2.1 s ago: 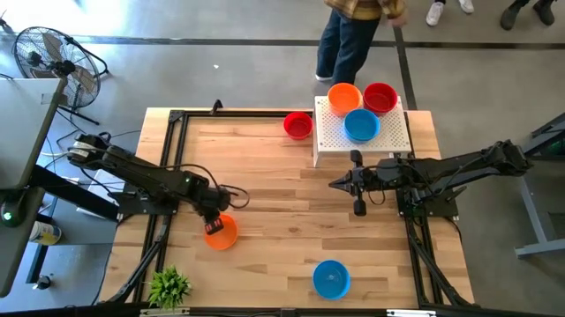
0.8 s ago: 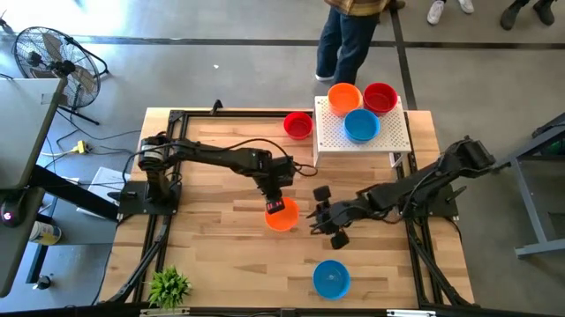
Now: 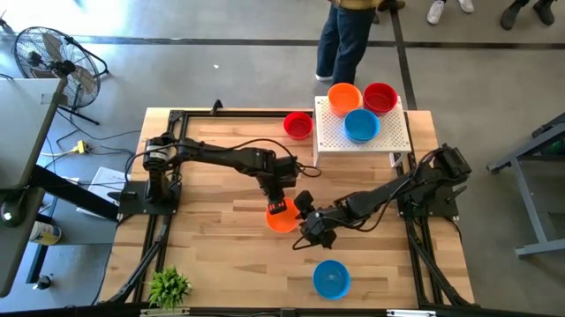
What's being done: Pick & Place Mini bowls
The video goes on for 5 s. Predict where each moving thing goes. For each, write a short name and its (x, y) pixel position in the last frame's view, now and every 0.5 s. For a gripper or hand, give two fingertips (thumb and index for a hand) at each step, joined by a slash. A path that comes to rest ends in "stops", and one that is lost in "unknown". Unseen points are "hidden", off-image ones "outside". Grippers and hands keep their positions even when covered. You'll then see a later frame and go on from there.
orange mini bowl: (283, 216) (285, 217) (291, 213) (293, 211) (295, 192) (305, 155) (334, 113) (344, 98) stops
robot's left gripper: (280, 202)/(280, 202) (284, 204)/(284, 204) (288, 194)/(289, 201) (286, 179)/(287, 188) (270, 169)/(271, 173) (270, 167)/(270, 167) (270, 168)/(270, 168) (270, 168)/(270, 168) (270, 168)/(270, 168) (270, 168)/(270, 168) (263, 165)/(263, 165)
robot's right gripper: (299, 224)/(296, 219) (299, 228)/(298, 227) (301, 228)/(301, 228) (302, 228)/(302, 228) (301, 212)/(301, 212) (306, 165)/(306, 165) (337, 104)/(337, 104) (340, 106)/(340, 106) (340, 108)/(340, 108) (339, 109)/(341, 106) (317, 112)/(317, 112)

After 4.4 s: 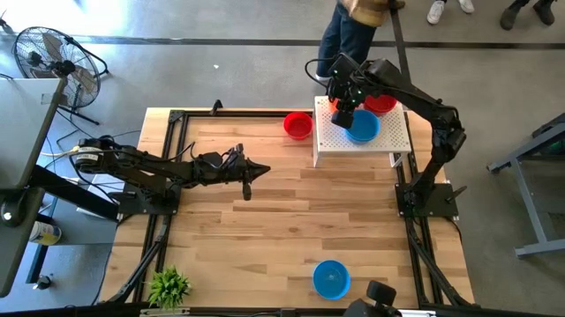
red mini bowl: (298, 125) (298, 125) (298, 125) (298, 125) (298, 125) (298, 125) hidden hidden hidden (294, 186) (318, 196)
human hand on the right: outside outside outside (381, 33)/(386, 37) outside outside outside outside outside (414, 13)/(414, 23) outside
robot's right gripper: (340, 109)/(341, 105) (325, 108)/(325, 107) (291, 125)/(291, 124) (281, 133)/(283, 127) (282, 135)/(286, 129) (283, 135)/(285, 131) (284, 137)/(284, 136) (276, 166)/(276, 166) (280, 183)/(280, 183) (291, 201)/(291, 201) (318, 217)/(318, 217)

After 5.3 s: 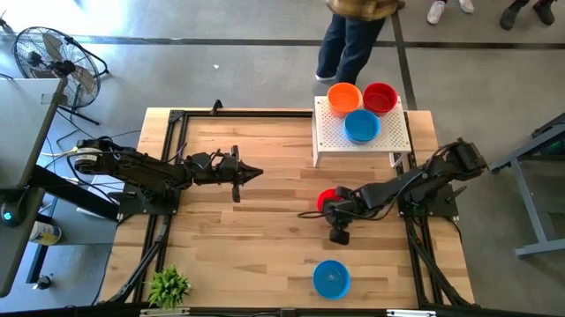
red mini bowl: (332, 203) (334, 205) (335, 206) (335, 209) (335, 213) (335, 216) (335, 218) (335, 220) (332, 205) (342, 142) (371, 101)
human hand on the right: outside (507, 4)/(517, 9) outside outside outside (373, 33)/(378, 35) (373, 42)/(379, 43) (373, 48)/(380, 50) (373, 48)/(380, 50) outside (371, 29)/(378, 33)
robot's right gripper: (329, 222)/(329, 221) (338, 208)/(343, 200) (344, 206)/(350, 202) (345, 205)/(346, 205) (344, 205)/(344, 204) (344, 202)/(346, 199) (330, 204)/(332, 198) (330, 208)/(330, 207) (327, 199)/(327, 199) (350, 121)/(350, 120) (385, 84)/(385, 84)

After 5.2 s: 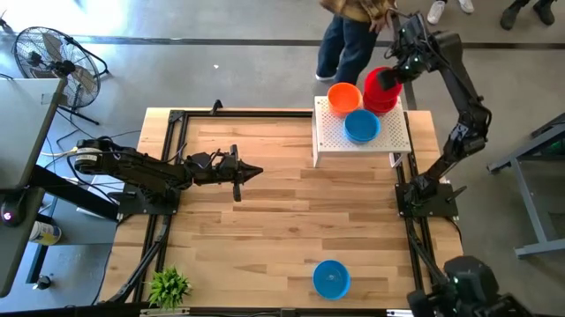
red mini bowl: (382, 85) (381, 90) (380, 94) (380, 100) stops
human hand on the right: (371, 29)/(378, 33) (364, 23)/(370, 27) (359, 25)/(365, 28) (361, 25)/(366, 28) outside outside outside outside outside outside outside
robot's left gripper: (263, 170)/(263, 170) (263, 170)/(263, 170) (263, 170)/(263, 170) (263, 170)/(263, 170) (263, 170)/(263, 170) (263, 170)/(263, 170) (263, 170)/(263, 170) (264, 173)/(264, 173) (258, 174)/(258, 174) (245, 177)/(245, 177) (234, 176)/(234, 176)
robot's right gripper: (395, 80)/(395, 80) (395, 83)/(395, 83) (394, 88)/(394, 87) (393, 93)/(393, 93) (390, 94)/(391, 94) (390, 87)/(394, 86) (369, 96)/(369, 96) (354, 135)/(354, 135) (341, 172)/(341, 172) (337, 202)/(337, 201) (339, 247)/(339, 238)

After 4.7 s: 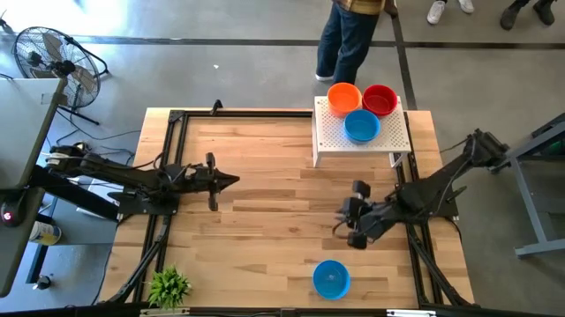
blue mini bowl: (331, 279) (331, 279) (329, 274) (330, 247) (334, 225) (333, 226) (331, 226) (330, 228) (328, 217) (347, 151) (353, 141)
human hand on the right: outside outside outside outside outside outside outside (429, 9)/(441, 12) (371, 41)/(377, 43) (377, 49)/(384, 51) outside
robot's left gripper: (240, 178)/(240, 178) (234, 176)/(234, 177) (234, 177)/(234, 177) (234, 177)/(234, 177) (234, 177)/(234, 177) (235, 178)/(235, 178) (231, 175)/(231, 175) (225, 181)/(225, 181) (224, 171)/(224, 171) stops
robot's right gripper: (336, 217)/(336, 213) (336, 262)/(335, 253) (330, 264)/(330, 261) (345, 227)/(345, 227) (336, 232)/(337, 228) (325, 245)/(326, 237) (327, 244)/(327, 243) (328, 246)/(328, 246) (325, 236)/(325, 236) (339, 174)/(339, 174) (357, 131)/(357, 131)

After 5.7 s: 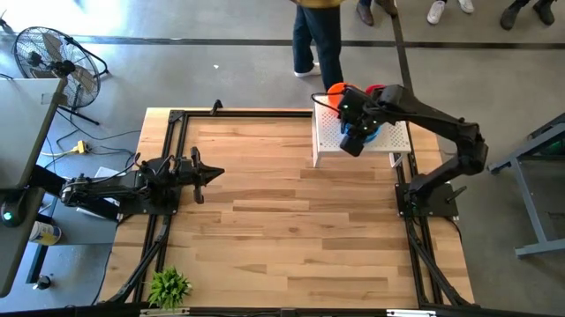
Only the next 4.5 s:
human hand on the left: outside outside outside outside outside outside outside outside (20, 252)/(2, 234) (24, 222)/(10, 203)
robot's right gripper: (352, 137)/(354, 133) (343, 142)/(343, 141) (337, 150)/(337, 150) (350, 154)/(350, 154) (357, 157)/(357, 157) (358, 156)/(358, 156) (355, 165)/(355, 165) stops

